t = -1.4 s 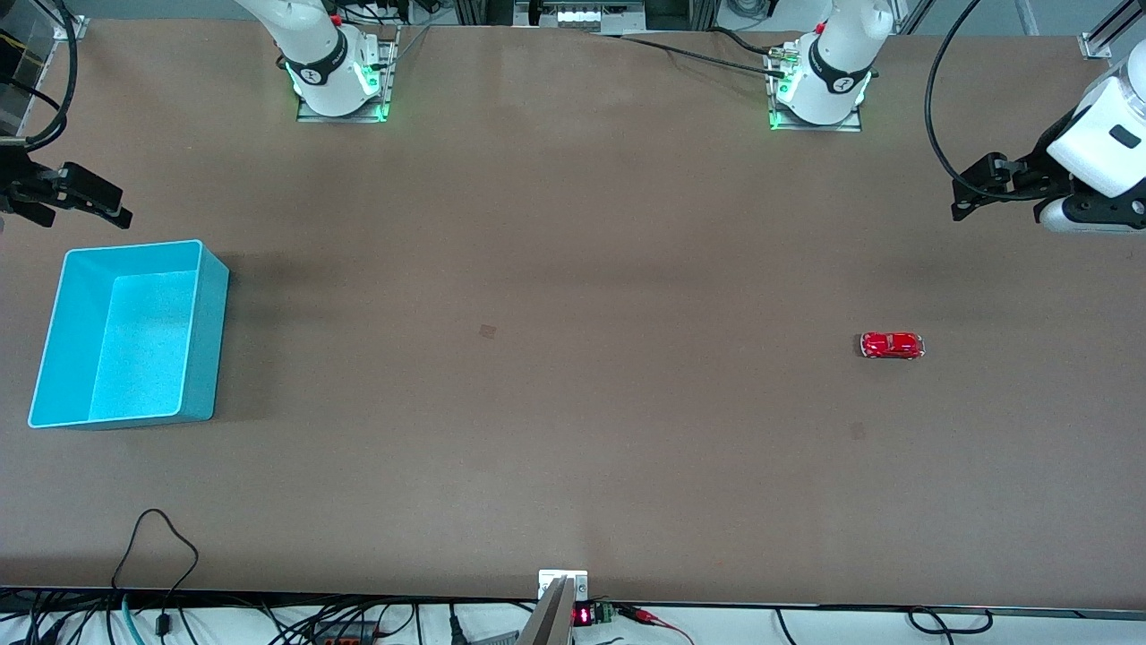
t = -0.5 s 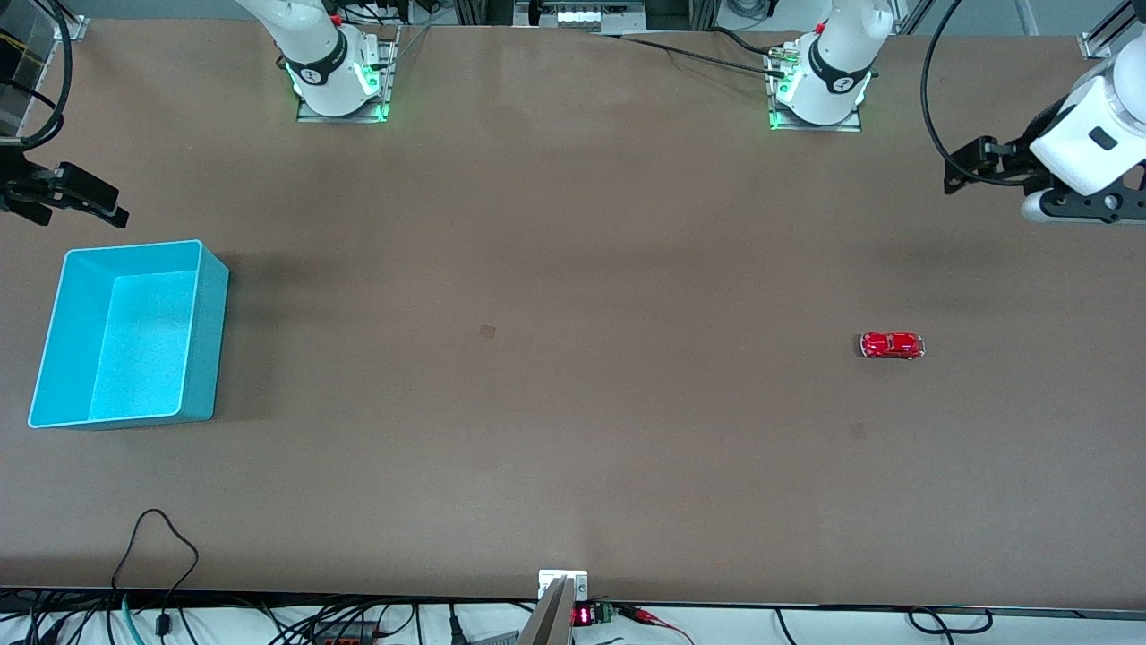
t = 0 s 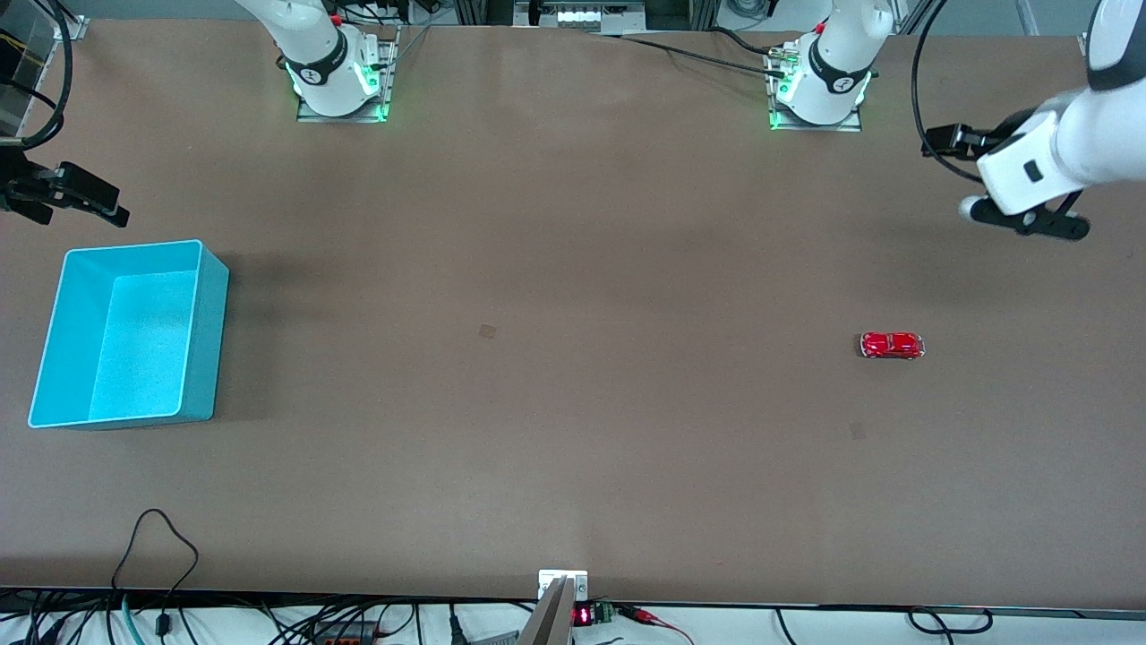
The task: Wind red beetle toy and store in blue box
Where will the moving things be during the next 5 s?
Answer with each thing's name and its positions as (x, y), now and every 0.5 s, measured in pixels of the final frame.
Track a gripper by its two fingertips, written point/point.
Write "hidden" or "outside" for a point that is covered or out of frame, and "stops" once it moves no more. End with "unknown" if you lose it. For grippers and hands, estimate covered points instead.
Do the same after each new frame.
red beetle toy car: (892, 346) (892, 346) (892, 346) (892, 346) (892, 346) (892, 346) (892, 346) (923, 344) (956, 342) (962, 341) (931, 340)
robot's left gripper: (930, 148)/(995, 161) (940, 242)/(984, 283) (946, 286)/(969, 336) (905, 309)/(920, 354) (902, 322)/(912, 366) (897, 331)/(902, 359) (897, 335)/(900, 353) (915, 335)/(920, 353) (962, 330)/(967, 347) (970, 328)/(975, 347) (967, 304)/(975, 348)

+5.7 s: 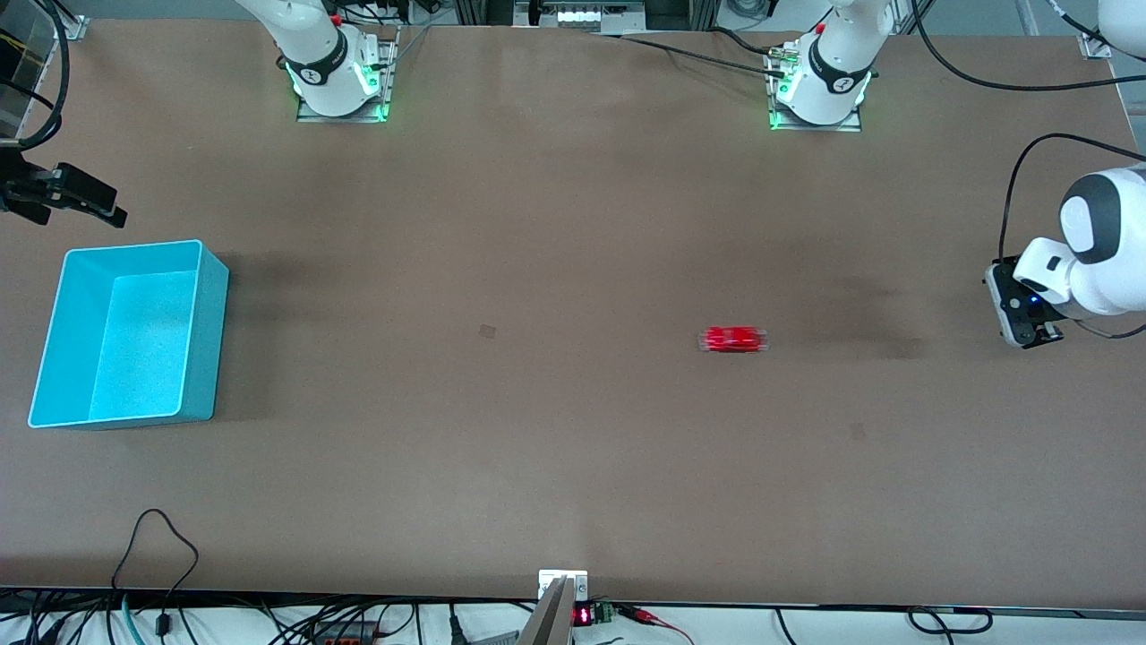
red beetle toy car: (732, 339) (510, 335) (346, 330) (262, 328) stops
robot's left gripper: (989, 282)/(1006, 329) (990, 276)/(1012, 323) (988, 267)/(1015, 313) (978, 259)/(1013, 302) (947, 245)/(996, 279) (918, 245)/(983, 271) (935, 254)/(1007, 255) (954, 215)/(1024, 211) stops
robot's right gripper: (60, 228)/(128, 230) (60, 228)/(128, 230) (60, 228)/(128, 230) (60, 228)/(128, 230) (60, 228)/(128, 230) (64, 231)/(132, 233) (87, 259)/(151, 261) (123, 293)/(183, 294) (176, 324)/(233, 316) (210, 357)/(253, 325) (237, 360)/(256, 314)

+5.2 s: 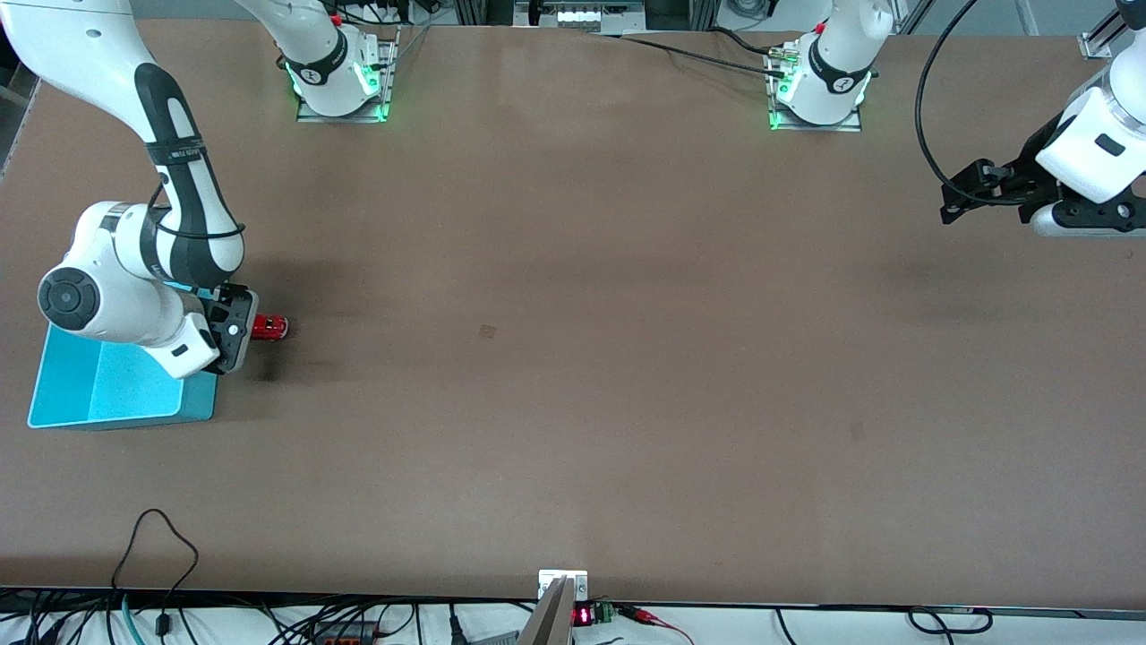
red beetle toy car: (256, 328) (256, 328) (256, 328) (256, 329) (260, 352) (244, 376) (187, 371) (143, 352) (147, 346) (159, 348) (161, 349)
robot's right gripper: (242, 361)/(254, 313) (256, 347)/(265, 302) (258, 349)/(267, 305) (261, 344)/(266, 317) (264, 364)/(272, 344) (243, 398)/(265, 382) (184, 388)/(209, 380) (125, 362)/(148, 360) (144, 357)/(165, 356) (155, 360)/(176, 359) (131, 359)/(176, 357)

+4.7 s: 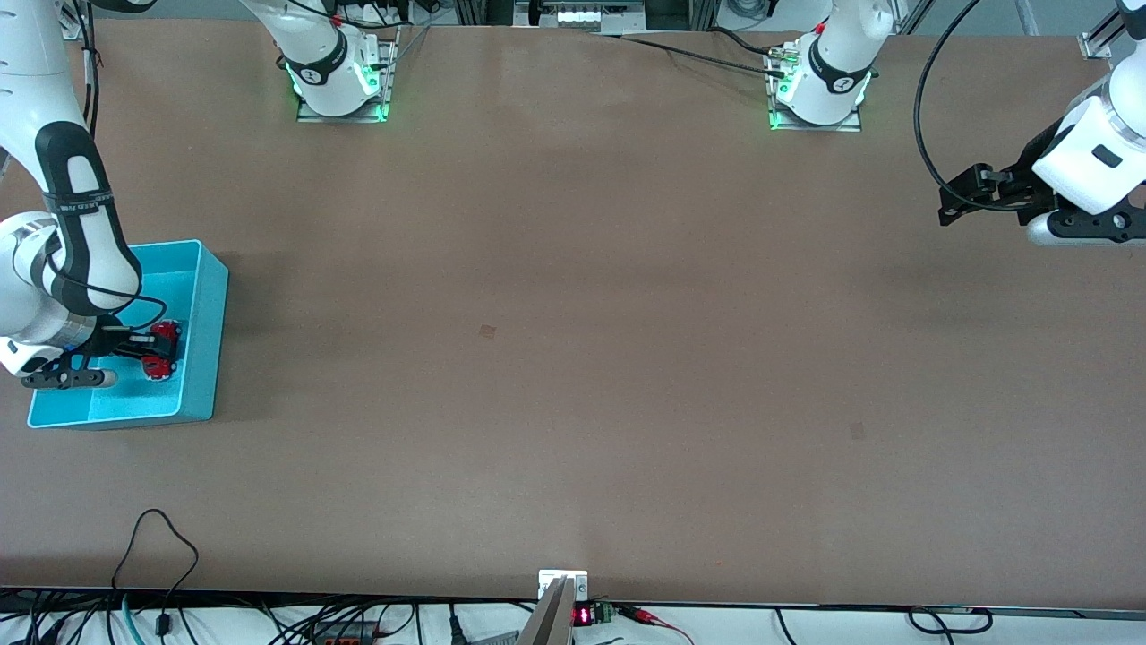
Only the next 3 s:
robot's right gripper: (152, 359)/(177, 358) (115, 361)/(163, 358) (92, 359)/(147, 352) (93, 317)/(150, 315) (64, 265)/(125, 266) (74, 246)/(139, 247) (68, 219)/(134, 221)

